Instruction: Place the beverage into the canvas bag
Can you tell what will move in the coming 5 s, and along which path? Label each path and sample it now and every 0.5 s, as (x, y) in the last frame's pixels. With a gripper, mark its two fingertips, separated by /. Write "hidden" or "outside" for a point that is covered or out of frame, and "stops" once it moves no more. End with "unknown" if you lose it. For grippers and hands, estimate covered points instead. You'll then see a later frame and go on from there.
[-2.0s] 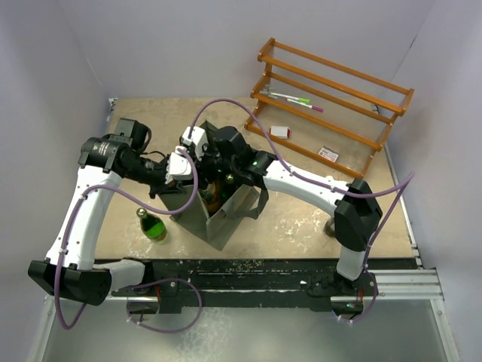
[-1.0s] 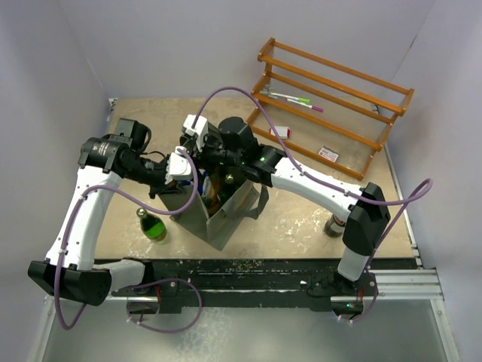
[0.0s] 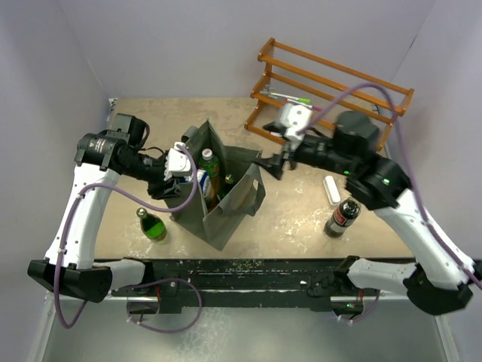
Coca-Cola bottle: (342, 218) (342, 218) (342, 218) (342, 218) (341, 213) (338, 201) (336, 170) (331, 143) (321, 119) (282, 119) (250, 131)
robot's left gripper: (186, 181)/(185, 196) (188, 168)/(187, 197) (189, 165)/(188, 195) (189, 165)/(189, 195) (189, 167)/(189, 197) (190, 163)/(192, 194) (191, 162)/(195, 189) (191, 162)/(195, 187) (193, 163)/(197, 187) (194, 166)/(197, 189) (194, 169)/(197, 191)
robot's right gripper: (250, 158)/(262, 128) (326, 176)/(350, 152) (343, 185)/(369, 172) (346, 197)/(366, 189) (348, 194)/(356, 190) (343, 174)/(351, 170) (344, 127)/(353, 121) (342, 91)/(350, 84) (331, 57)/(337, 51) (269, 64)/(273, 57) (232, 84)/(236, 75)

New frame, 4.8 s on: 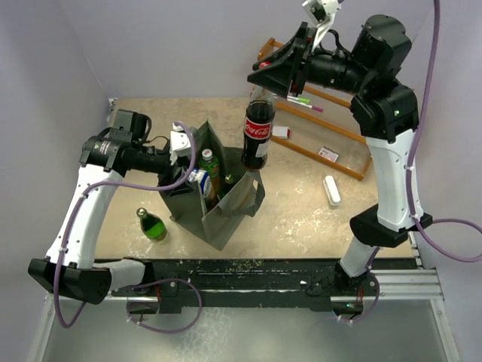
Coca-Cola bottle: (258, 126) (237, 138) (221, 152) (222, 168) (225, 181) (226, 192) (224, 195) (222, 195) stops
robot's left gripper: (194, 168)/(197, 190) (194, 173)/(196, 194) (193, 175)/(195, 197) (193, 177)/(194, 198) (191, 188)/(190, 199) (190, 194)/(190, 197) (190, 194)/(189, 197) (190, 194)/(189, 198) (191, 189)/(187, 207) (191, 179)/(186, 212) (178, 171)/(181, 205)
robot's right gripper: (248, 74)/(251, 66) (213, 92)/(216, 84) (202, 107)/(206, 100) (203, 128)/(206, 121) (213, 152)/(215, 145) (221, 173)/(222, 165) (216, 183)/(218, 175) (215, 181)/(217, 173) (213, 182)/(215, 171) (212, 183)/(216, 160) (216, 179)/(220, 151)

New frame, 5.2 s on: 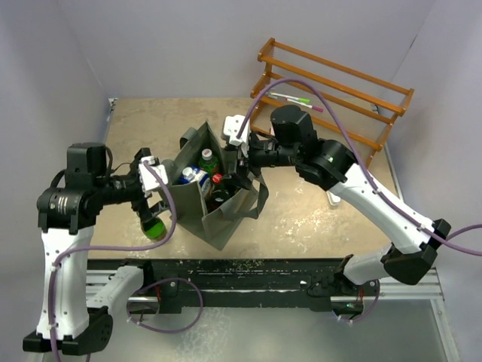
green glass bottle: (152, 225) (152, 225) (152, 225) (152, 225) (140, 220) (132, 190) (138, 174) (144, 158) (151, 146) (163, 146) (167, 147)
robot's left gripper: (165, 171)/(174, 204) (135, 194)/(155, 215) (135, 203)/(151, 216) (142, 211)/(149, 217) (136, 212)/(141, 218) (123, 173)/(131, 181) (126, 136)/(135, 143) (139, 118)/(147, 126) (145, 112)/(152, 121) (154, 108)/(160, 116) (160, 108)/(165, 116)
robot's right gripper: (220, 178)/(224, 149) (236, 166)/(243, 138) (241, 167)/(249, 138) (241, 167)/(249, 139) (242, 167)/(250, 139) (221, 184)/(224, 159) (195, 202)/(198, 179) (195, 196)/(199, 177) (193, 198)/(195, 185) (192, 209)/(192, 199) (192, 217)/(190, 204)

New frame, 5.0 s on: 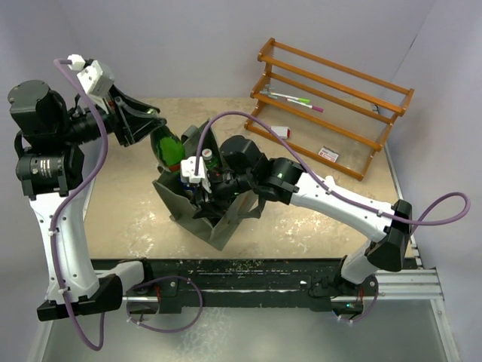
green glass bottle: (167, 147) (180, 163) (183, 177) (186, 190) (188, 196) (191, 202) (195, 205) (196, 207) (198, 209) stops
robot's left gripper: (161, 109)/(166, 116) (183, 132)/(186, 139) (189, 152)/(191, 160) (190, 165)/(191, 173) (191, 177)/(191, 185) (194, 186)/(194, 194) (194, 192)/(194, 200) (196, 196)/(196, 204) (198, 201)/(197, 208) (195, 204)/(194, 212) (196, 198)/(194, 218)
robot's right gripper: (192, 218)/(190, 204) (192, 226)/(189, 211) (193, 229)/(189, 213) (200, 229)/(195, 211) (219, 203)/(216, 184) (244, 180)/(244, 159) (247, 182)/(248, 160) (247, 184)/(247, 160) (246, 184)/(247, 160) (247, 184)/(249, 160) (251, 179)/(253, 155)

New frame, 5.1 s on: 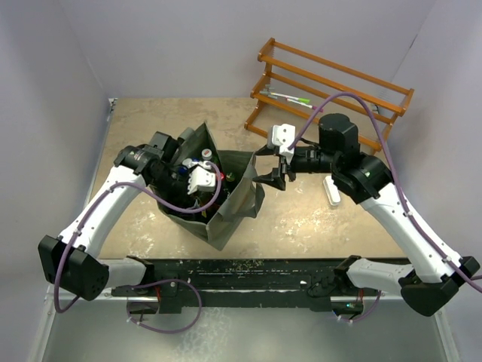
robot's left gripper: (197, 196)/(195, 219) (195, 187)/(194, 215) (193, 175)/(194, 205) (189, 161)/(195, 192) (175, 144)/(189, 171) (146, 125)/(171, 144) (110, 112)/(146, 122) (112, 114)/(147, 123) (105, 122)/(141, 129) (109, 116)/(143, 124) (106, 124)/(141, 130)
robot's right gripper: (253, 178)/(255, 154) (257, 176)/(259, 152) (259, 174)/(262, 149) (267, 163)/(273, 140) (270, 160)/(277, 138) (291, 128)/(317, 111) (310, 111)/(341, 104) (320, 104)/(354, 96) (331, 116)/(367, 108) (336, 120)/(372, 113) (336, 134)/(370, 127)

